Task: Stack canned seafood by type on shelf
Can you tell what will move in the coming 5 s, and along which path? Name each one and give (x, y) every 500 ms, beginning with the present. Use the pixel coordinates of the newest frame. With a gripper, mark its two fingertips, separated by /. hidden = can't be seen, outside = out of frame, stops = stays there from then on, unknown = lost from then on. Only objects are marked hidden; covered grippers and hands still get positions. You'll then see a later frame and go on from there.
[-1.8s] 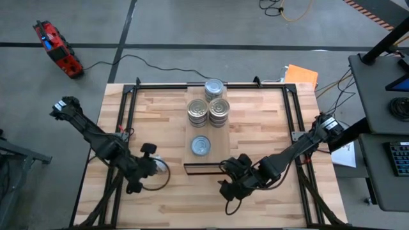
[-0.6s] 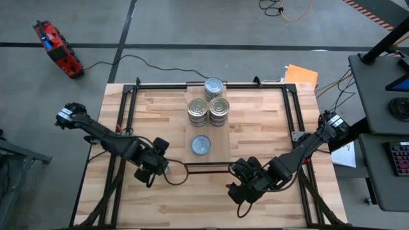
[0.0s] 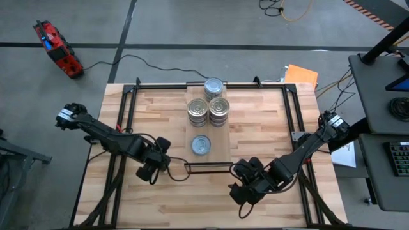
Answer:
small silver seafood can: hidden hidden hidden hidden hidden hidden (182, 72) (185, 71) (187, 68) (193, 67) (202, 67)
robot's left gripper: (163, 158)/(159, 166) (164, 160)/(158, 168) (167, 163)/(162, 170) (164, 160)/(162, 166) (157, 104)/(160, 109) (161, 84)/(164, 85) (175, 66)/(177, 66) (179, 63)/(180, 62) (183, 69)/(184, 67) (186, 59)/(186, 57) (197, 60)/(197, 58)
robot's right gripper: (229, 185)/(237, 174) (229, 184)/(237, 173) (230, 186)/(238, 174) (231, 185)/(238, 173) (231, 170)/(237, 160) (235, 132)/(239, 126) (241, 108)/(242, 107) (241, 81)/(241, 81) (243, 74)/(243, 74) (237, 69)/(237, 69) (239, 69)/(239, 69)

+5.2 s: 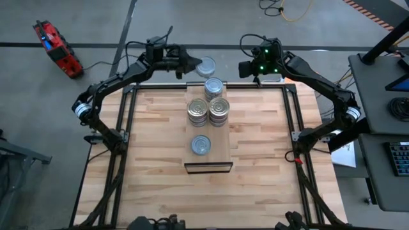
small silver seafood can: (205, 68) (205, 73) (205, 77) (206, 79) (208, 80) (209, 81) stops
robot's left gripper: (200, 64)/(201, 61) (199, 70)/(201, 67) (200, 74)/(201, 71) (201, 76)/(202, 73) (201, 77)/(204, 74) (202, 80)/(205, 76) (203, 78)/(206, 74) (202, 82)/(206, 78) stops
robot's right gripper: (239, 69)/(239, 69) (239, 69)/(239, 69) (239, 69)/(239, 69) (239, 69)/(239, 69) (239, 69)/(239, 69) (239, 69)/(239, 69) (239, 68)/(239, 68) (239, 68)/(239, 68) (239, 68)/(239, 68) (231, 65)/(231, 65) (217, 74)/(217, 74)

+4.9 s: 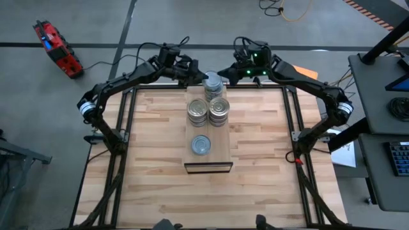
robot's left gripper: (203, 81)/(207, 78) (204, 80)/(208, 76) (203, 83)/(207, 80) (198, 80)/(202, 79) (195, 67)/(198, 72) (196, 92)/(196, 102) (172, 111)/(167, 123) (144, 116)/(141, 128) (147, 120)/(145, 131) (152, 127)/(147, 135) (153, 127)/(148, 135)
robot's right gripper: (218, 73)/(218, 73) (215, 79)/(215, 79) (217, 83)/(217, 83) (218, 82)/(218, 82) (222, 84)/(222, 84) (223, 88)/(223, 88) (233, 116)/(233, 116) (244, 124)/(244, 124) (256, 126)/(256, 126) (264, 131)/(264, 131) (259, 135)/(259, 135)

